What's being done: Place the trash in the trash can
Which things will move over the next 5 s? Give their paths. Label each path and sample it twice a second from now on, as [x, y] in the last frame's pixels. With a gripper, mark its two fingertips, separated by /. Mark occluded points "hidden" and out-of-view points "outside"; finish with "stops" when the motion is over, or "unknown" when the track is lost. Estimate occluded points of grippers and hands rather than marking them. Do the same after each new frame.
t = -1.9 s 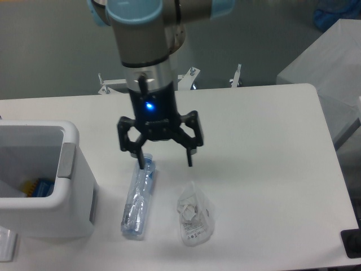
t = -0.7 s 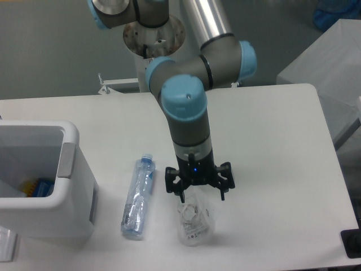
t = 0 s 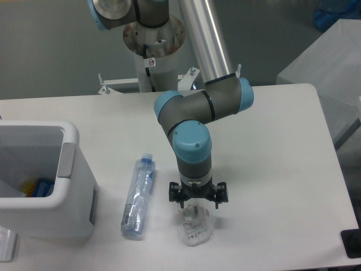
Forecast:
clear plastic bag: [196, 217] [198, 219] [195, 222] [193, 236] [147, 220] [59, 184] [15, 177] [30, 189] [32, 190] stops
gripper: [216, 206]/[184, 205] [213, 206]/[188, 206] [204, 208]/[202, 208] [206, 219]/[206, 219] [161, 201]/[161, 201] [71, 161]/[70, 161] [20, 157]/[10, 155] [35, 150]/outside [137, 173]/[91, 172] [167, 208]/[129, 211] [169, 215]/[135, 214]

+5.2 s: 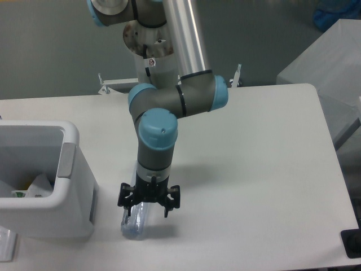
clear plastic bottle: [139, 199] [139, 199] [139, 199] [138, 199] [138, 198] [138, 198] [149, 202] [181, 214] [123, 183] [70, 162] [41, 162]
gripper: [166, 214]/[133, 213] [152, 224]/[120, 221] [149, 226]/[117, 223] [147, 227]/[116, 224] [144, 227]/[119, 224] [142, 228]/[121, 226] [149, 229]/[128, 227] [209, 236]/[180, 240] [162, 217]/[122, 214] [52, 166]/[6, 156] [5, 183]/outside

